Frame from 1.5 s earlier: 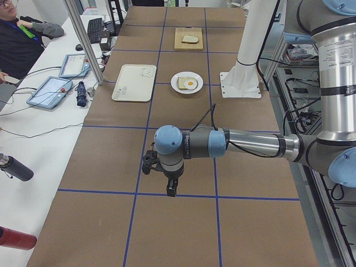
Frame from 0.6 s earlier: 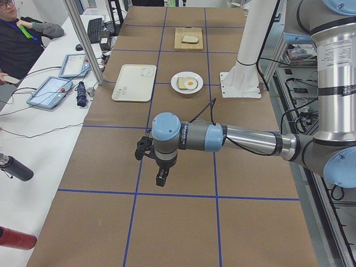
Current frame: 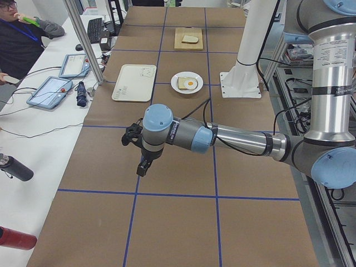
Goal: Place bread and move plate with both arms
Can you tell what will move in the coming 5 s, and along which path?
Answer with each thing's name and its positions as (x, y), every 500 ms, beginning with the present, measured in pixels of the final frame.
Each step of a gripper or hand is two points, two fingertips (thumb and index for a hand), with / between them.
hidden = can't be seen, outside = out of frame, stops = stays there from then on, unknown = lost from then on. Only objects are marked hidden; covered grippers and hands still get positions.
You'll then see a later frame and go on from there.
human hand on the right: (17, 15)/(14, 15) (18, 16)/(15, 18) (18, 18)/(15, 20) (18, 19)/(16, 23) (18, 17)/(15, 21) (18, 16)/(14, 19) stops
robot's right gripper: (181, 7)/(179, 3) (180, 8)/(178, 4) (181, 16)/(181, 13) (182, 28)/(184, 25) (185, 35)/(186, 33) (186, 38)/(186, 36) (185, 38)/(186, 36) (186, 38)/(186, 38) (186, 35)/(186, 35) (184, 27)/(184, 27) (176, 25)/(176, 25)

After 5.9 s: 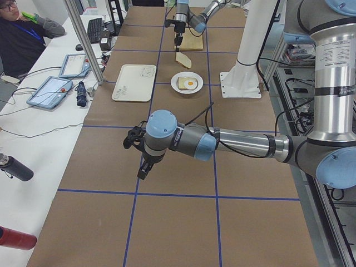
plain bread slice: (184, 60) (186, 69) (188, 78) (187, 80) stops
robot's left gripper: (144, 176)/(155, 159) (150, 182)/(160, 164) (152, 184)/(162, 165) (152, 184)/(162, 165) (152, 184)/(162, 165) (150, 179)/(160, 161) (141, 163)/(153, 147) (146, 140)/(155, 123) (158, 113)/(161, 96) (169, 101)/(171, 86) (182, 97)/(183, 84)
robot's right gripper: (179, 57)/(179, 57) (184, 70)/(184, 70) (181, 73)/(181, 73) (179, 75)/(179, 75) (178, 75)/(177, 75) (167, 63)/(165, 61) (156, 45)/(155, 40) (162, 27)/(159, 21) (176, 17)/(173, 12) (181, 13)/(179, 8) (182, 12)/(180, 8)

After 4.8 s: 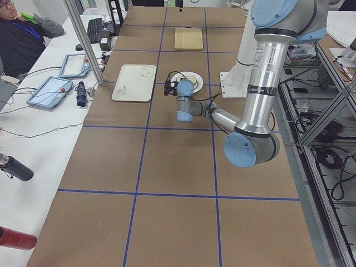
plain bread slice: (186, 82) (186, 82) (186, 82) (186, 82) (187, 81) (187, 80) (186, 78) (180, 73) (173, 67) (165, 63) (149, 65)
white round plate: (187, 83) (187, 83) (187, 83) (187, 83) (187, 82) (187, 81) (186, 80) (180, 74) (173, 69) (165, 65) (149, 67)
bread slice with fried egg: (187, 83) (187, 83) (187, 83) (187, 83) (187, 83) (187, 82) (186, 81) (180, 75) (173, 70) (165, 66) (150, 68)
robot's left gripper: (178, 99)/(180, 85) (185, 94)/(185, 84) (186, 95)/(186, 90) (188, 95)/(188, 90) (191, 95)/(191, 90) (192, 92)/(192, 88) (192, 90)/(192, 89) (193, 83)/(193, 82) (187, 75)/(187, 74) (175, 72)/(175, 71) (156, 74)/(156, 73)

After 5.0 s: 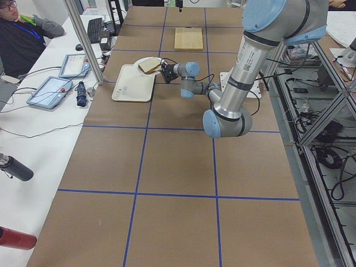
plain bread slice: (150, 65) (142, 69) (135, 74) (132, 77) stops
white round plate: (150, 67) (143, 72) (136, 77) (133, 79) stops
bread slice with fried egg: (150, 67) (143, 72) (136, 77) (133, 80) stops
robot's left gripper: (158, 73)/(158, 72) (146, 79)/(146, 79) (144, 80)/(144, 79) (146, 81)/(143, 75) (150, 79)/(146, 67) (156, 83)/(155, 71) (147, 97)/(151, 86) (132, 117)/(141, 108) (125, 148)/(136, 136) (132, 180)/(142, 165) (137, 193)/(145, 175)

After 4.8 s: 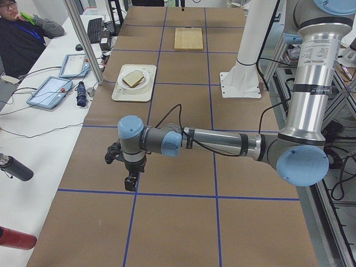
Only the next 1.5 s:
robot's left gripper: (134, 191)/(142, 174) (144, 191)/(150, 172) (151, 181)/(156, 162) (151, 181)/(157, 162)

